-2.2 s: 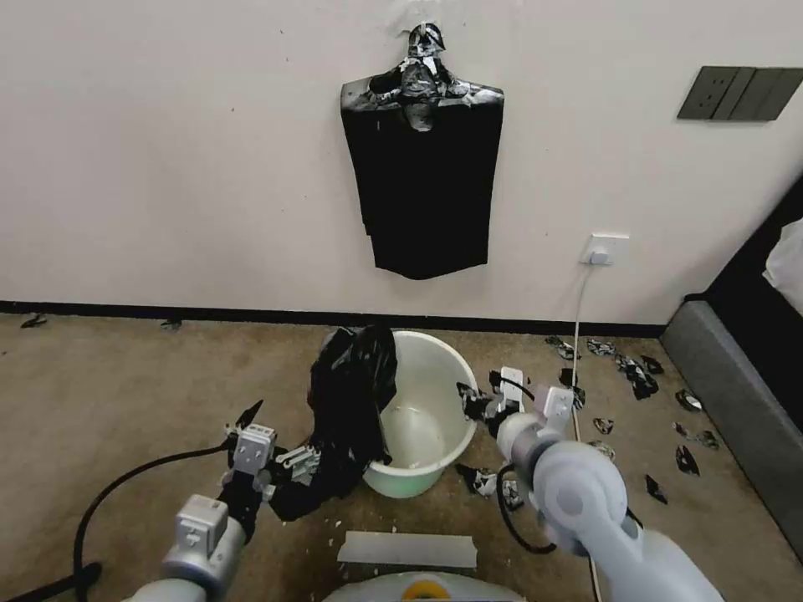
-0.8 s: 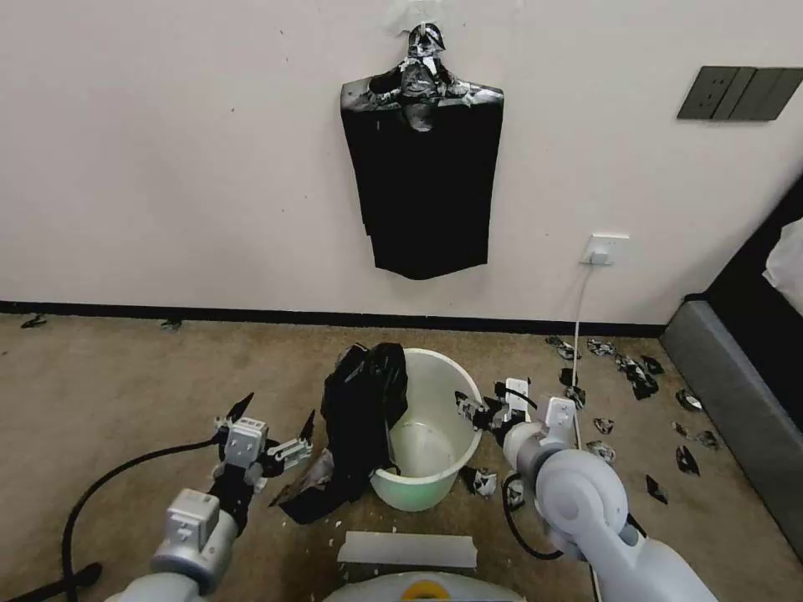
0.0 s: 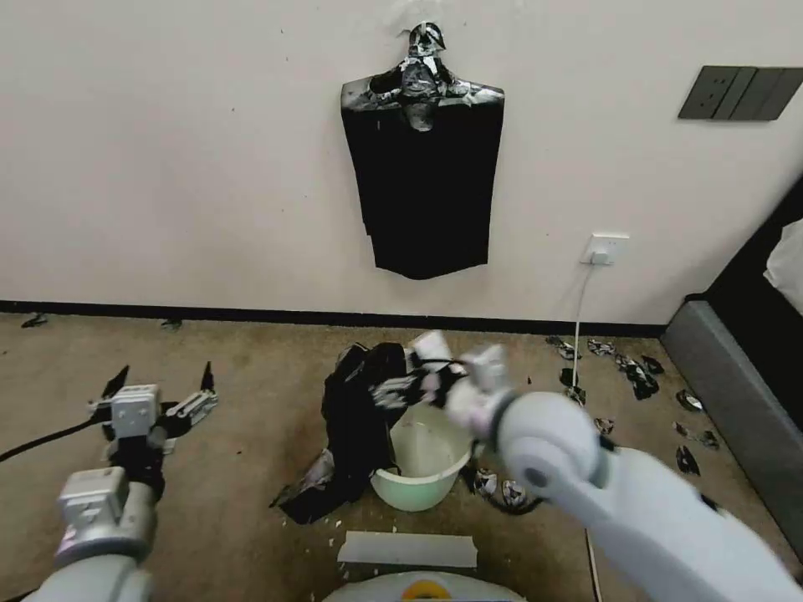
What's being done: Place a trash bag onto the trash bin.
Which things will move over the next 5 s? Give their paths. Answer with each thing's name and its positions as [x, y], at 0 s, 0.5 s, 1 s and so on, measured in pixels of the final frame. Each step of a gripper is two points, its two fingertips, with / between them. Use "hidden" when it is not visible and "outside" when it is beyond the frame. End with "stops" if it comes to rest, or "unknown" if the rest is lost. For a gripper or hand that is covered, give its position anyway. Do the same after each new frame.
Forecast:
black trash bag: [353, 433] [353, 433] [353, 433] [353, 433] [353, 432] [353, 428] [353, 423] [352, 418] [351, 416] stops
robot's left gripper: [132, 372]/[211, 367] [116, 383]/[198, 375] [121, 385]/[202, 377] [127, 386]/[206, 379] [134, 386]/[212, 380] [147, 389]/[223, 384] [181, 390]/[251, 391] [238, 398]/[298, 407] [284, 393]/[333, 393] [308, 391]/[352, 389] [327, 394]/[369, 393]
robot's right gripper: [416, 344]/[369, 373] [359, 383]/[307, 413] [352, 374]/[305, 407] [350, 388]/[327, 407] [341, 398]/[340, 398] [343, 385]/[343, 385] [357, 380]/[356, 380] [365, 376]/[365, 376] [357, 368]/[357, 368] [372, 364]/[371, 364] [377, 371]/[377, 371]

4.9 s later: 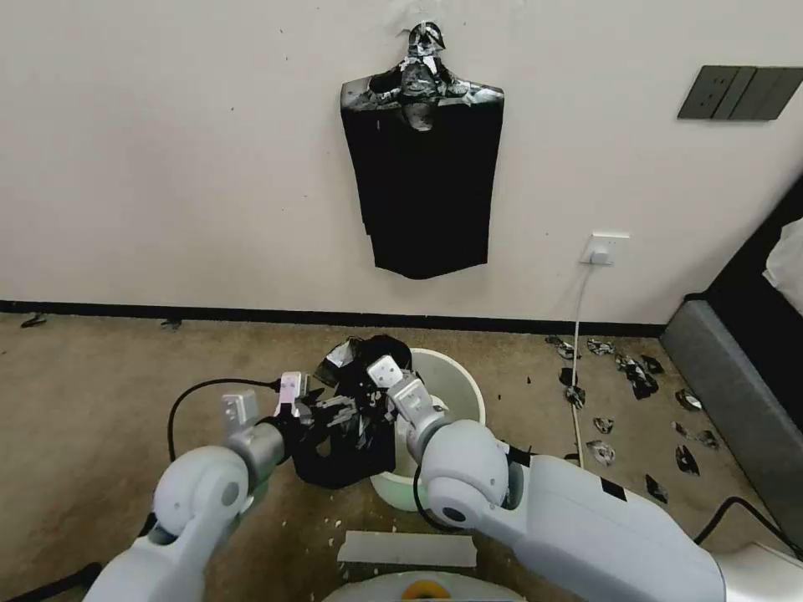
black trash bag: [355, 411] [358, 410] [359, 406] [356, 406] [355, 403] [356, 397] [365, 388] [378, 376] [381, 362] [377, 351] [376, 352]
white and green trash bin: [415, 429] [415, 429] [415, 429] [405, 428] [392, 426] [378, 423] [374, 421] [377, 415] [376, 402] [375, 386] [371, 382]
robot's left gripper: [323, 394]/[366, 392] [329, 398]/[371, 397] [342, 403]/[373, 403] [350, 402]/[358, 402] [341, 401]/[344, 401] [325, 398]/[327, 398] [314, 398]/[317, 398] [316, 389]/[319, 389] [317, 367]/[319, 366] [317, 352]/[319, 351] [315, 348]/[317, 346]
robot's right gripper: [375, 370]/[375, 371] [390, 371]/[390, 372] [397, 371]/[397, 371] [399, 372]/[399, 372] [395, 358]/[395, 358] [412, 348]/[412, 348] [436, 340]/[436, 340] [471, 346]/[471, 346] [480, 371]/[480, 371] [461, 383]/[461, 383] [463, 391]/[463, 391]

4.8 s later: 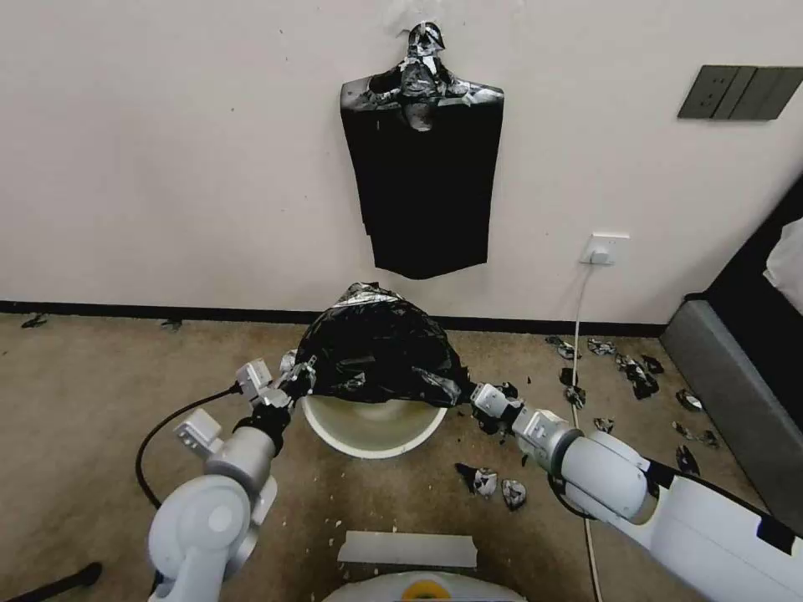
black trash bag: [376, 350] [375, 354] [373, 358] [371, 362] [364, 353] [361, 347] [376, 358] [390, 364] [390, 364] [389, 363] [385, 369]
white and green trash bin: [374, 381] [367, 384] [360, 386] [353, 389] [348, 378] [348, 372] [364, 382] [374, 389] stops
robot's left gripper: [316, 349]/[318, 348] [314, 346]/[316, 345] [308, 350]/[310, 348] [291, 363]/[294, 361] [288, 363]/[290, 362] [290, 367]/[291, 366] [317, 366]/[319, 366] stops
robot's right gripper: [463, 386]/[463, 386] [462, 399]/[462, 399] [461, 380]/[455, 392] [514, 341]/[484, 368] [518, 366]/[476, 394] [501, 325]/[458, 361] [426, 337]/[394, 404] [412, 365]/[388, 421] [401, 387]/[392, 408] [398, 402]/[397, 402] [377, 444]/[377, 444]

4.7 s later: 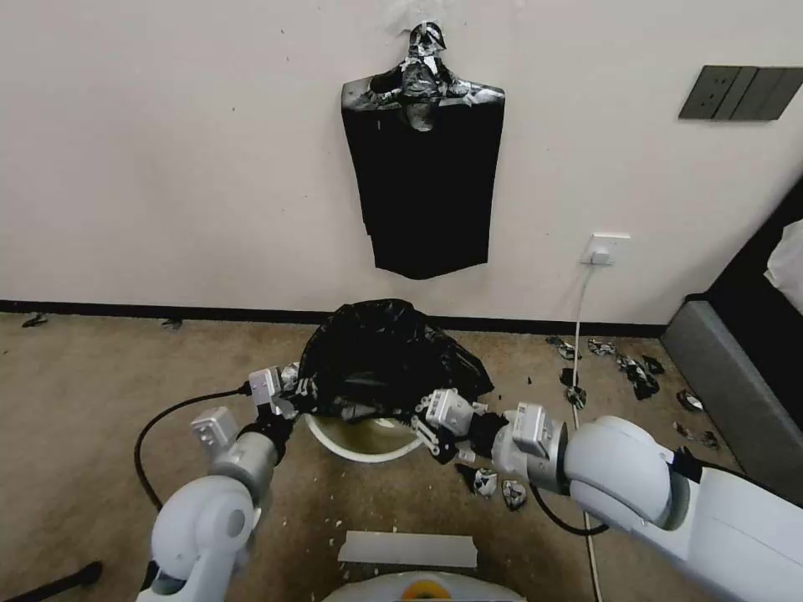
black trash bag: [388, 362] [383, 374] [381, 381] [388, 370] [393, 362] [388, 360] [378, 370] [358, 375] [352, 381] [352, 387] [354, 394]
white and green trash bin: [374, 386] [377, 383] [380, 378] [385, 371] [389, 365] [385, 362] [374, 370] [356, 375] [350, 381] [351, 387] [354, 394]
robot's left gripper: [319, 367]/[321, 367] [320, 364]/[322, 363] [321, 359]/[323, 358] [328, 361]/[330, 360] [330, 365]/[331, 364] [327, 364]/[328, 363] [317, 367]/[319, 366] [298, 373]/[299, 372] [287, 372]/[289, 372] stops
robot's right gripper: [386, 406]/[386, 407] [373, 464]/[373, 465] [374, 490]/[374, 491] [402, 458]/[402, 458] [421, 441]/[421, 441] [430, 435]/[430, 435] [398, 447]/[388, 480] [386, 473]/[377, 557] [385, 347]/[363, 395] [396, 322]/[389, 330] [352, 372]/[352, 372]

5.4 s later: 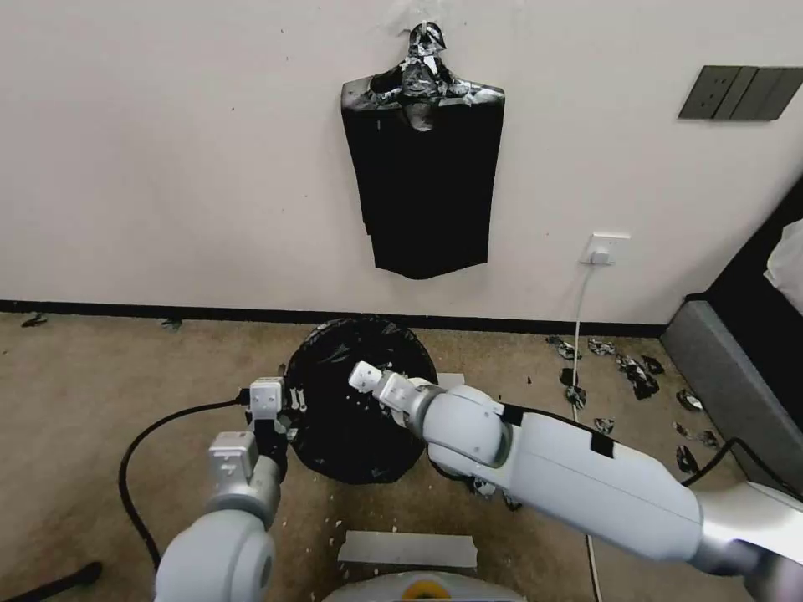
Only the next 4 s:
black trash bag: [361, 398] [383, 403] [383, 404] [382, 410] [393, 425] [402, 451] [406, 454] [408, 451] [410, 449]
white and green trash bin: [361, 398] [381, 404] [382, 405] [381, 411] [392, 425] [401, 451] [405, 454] [407, 451] [409, 449]
robot's left gripper: [298, 371]/[300, 371] [314, 376]/[316, 376] [313, 380]/[315, 380] [314, 400]/[316, 399] [328, 416]/[330, 416] [339, 440]/[340, 440] [332, 444]/[354, 437] [315, 435]/[362, 423] [256, 368]/[310, 364]
robot's right gripper: [356, 376]/[356, 377] [365, 383]/[365, 383] [364, 386]/[364, 386] [371, 384]/[371, 384] [393, 311]/[377, 327] [408, 317]/[368, 356] [406, 323]/[363, 366] [425, 318]/[379, 354] [552, 348]/[495, 361]

